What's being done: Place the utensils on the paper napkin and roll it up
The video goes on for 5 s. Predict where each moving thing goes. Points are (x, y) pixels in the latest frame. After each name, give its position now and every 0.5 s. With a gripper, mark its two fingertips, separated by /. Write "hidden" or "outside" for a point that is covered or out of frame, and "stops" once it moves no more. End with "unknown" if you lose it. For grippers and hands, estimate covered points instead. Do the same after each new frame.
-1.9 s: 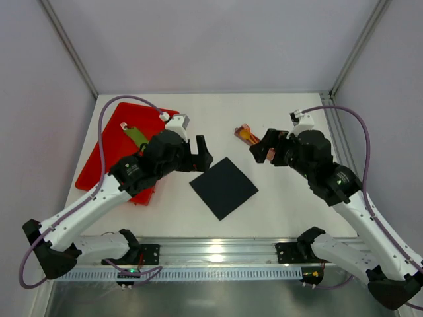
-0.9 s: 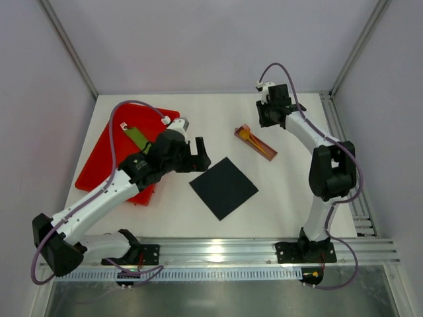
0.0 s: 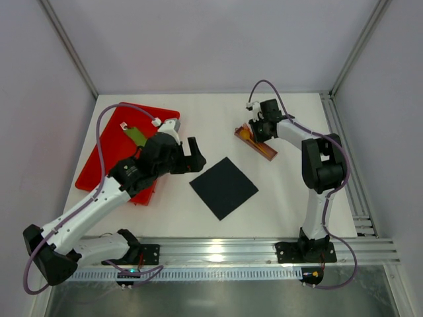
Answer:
orange plastic fork: (254, 137) (254, 137) (255, 137) (260, 131) (262, 128) (230, 165) (227, 175) stops
orange plastic spoon: (252, 141) (252, 141) (252, 144) (250, 148) (244, 153) stops
robot's left gripper: (182, 162)/(205, 160) (181, 162)/(204, 160) (180, 164)/(203, 162) (179, 163)/(202, 161) (178, 162)/(200, 160) (163, 159)/(185, 152) (164, 165)/(186, 158) (165, 165)/(186, 158) (164, 166)/(186, 158) (165, 165)/(186, 157) (167, 161)/(188, 154)
robot's right gripper: (255, 141)/(257, 140) (256, 143)/(258, 142) (256, 144)/(258, 143) (260, 138)/(260, 138) (263, 131)/(263, 131) (230, 165)/(230, 165) (227, 177)/(228, 177) (228, 179)/(230, 179) (226, 175)/(232, 175) (250, 140)/(257, 139) (244, 148)/(250, 146)

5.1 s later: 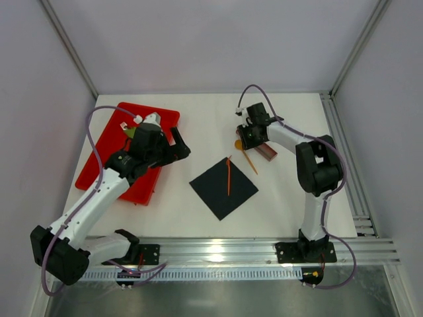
orange plastic spoon: (244, 153) (245, 150) (250, 138) (253, 141) (230, 174) (225, 174) stops
robot's right gripper: (243, 149)/(248, 148) (243, 151)/(243, 151) (248, 133)/(248, 132) (250, 135)/(251, 135) (232, 164)/(232, 164) (226, 166)/(227, 166) (226, 166)/(227, 166) (227, 168)/(228, 168) (225, 167)/(229, 167) (233, 167)/(236, 167) (233, 167)/(237, 168)

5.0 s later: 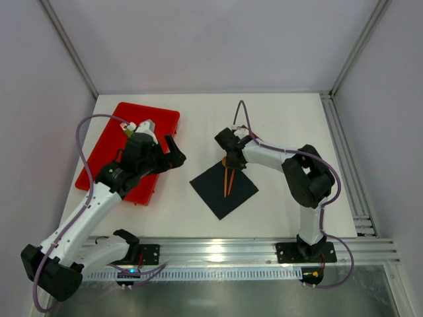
robot's right gripper: (233, 168)/(237, 168) (233, 168)/(236, 168) (234, 168)/(235, 168) (231, 169)/(231, 169) (228, 167)/(234, 167) (264, 116)/(269, 115) (254, 132)/(257, 130) (250, 141)/(253, 139) (250, 144)/(253, 142) (250, 145)/(252, 144) (252, 140)/(255, 138)

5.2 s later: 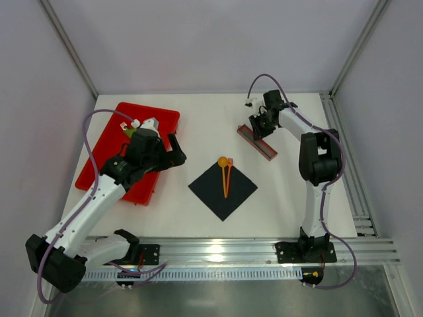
teal plastic knife: (256, 142) (256, 142) (256, 142) (256, 142) (256, 140) (257, 137) (234, 156) (221, 170) (221, 175) stops
robot's right gripper: (254, 140)/(257, 138) (256, 146)/(258, 145) (257, 148)/(260, 147) (258, 146)/(259, 146) (258, 144)/(258, 144) (258, 140)/(258, 139) (236, 143)/(237, 143) (222, 173)/(223, 173) (222, 172)/(223, 173) (221, 179)/(222, 179) (223, 179)/(225, 179)

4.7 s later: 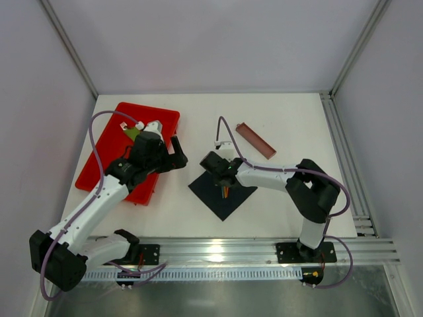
robot's left gripper: (164, 164)/(186, 159) (165, 165)/(187, 160) (182, 182)/(201, 178) (184, 187)/(204, 182) (182, 185)/(202, 180) (179, 184)/(199, 179) (178, 183)/(198, 178) (176, 180)/(197, 175) (176, 181)/(196, 176) (178, 186)/(197, 182) (191, 193)/(205, 191)
robot's right gripper: (222, 179)/(224, 179) (221, 177)/(224, 176) (221, 209)/(230, 204) (221, 218)/(234, 218) (212, 217)/(225, 222) (212, 207)/(224, 213) (218, 207)/(230, 217) (214, 206)/(226, 216) (214, 201)/(226, 210) (215, 195)/(226, 202) (220, 188)/(231, 196)

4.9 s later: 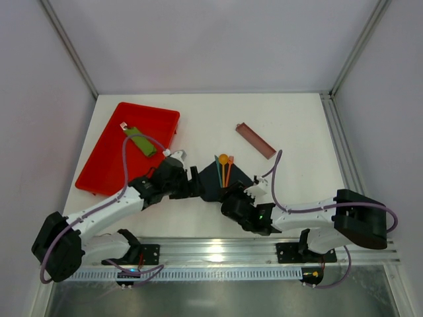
robot's left gripper: (187, 193)/(204, 191) (205, 200)/(211, 200) (215, 205)/(217, 205) (216, 202)/(219, 202) (220, 198)/(223, 197) (221, 196)/(225, 196) (221, 195)/(226, 195) (217, 195)/(222, 195) (216, 197)/(220, 197) stops
robot's right gripper: (220, 189)/(230, 197) (219, 187)/(230, 194) (218, 186)/(229, 194) (220, 187)/(231, 194) (229, 190)/(235, 193) (228, 196)/(233, 197) (230, 196)/(234, 197) (232, 197)/(236, 199) (232, 192)/(241, 196) (235, 187)/(248, 197) (227, 180)/(241, 189)

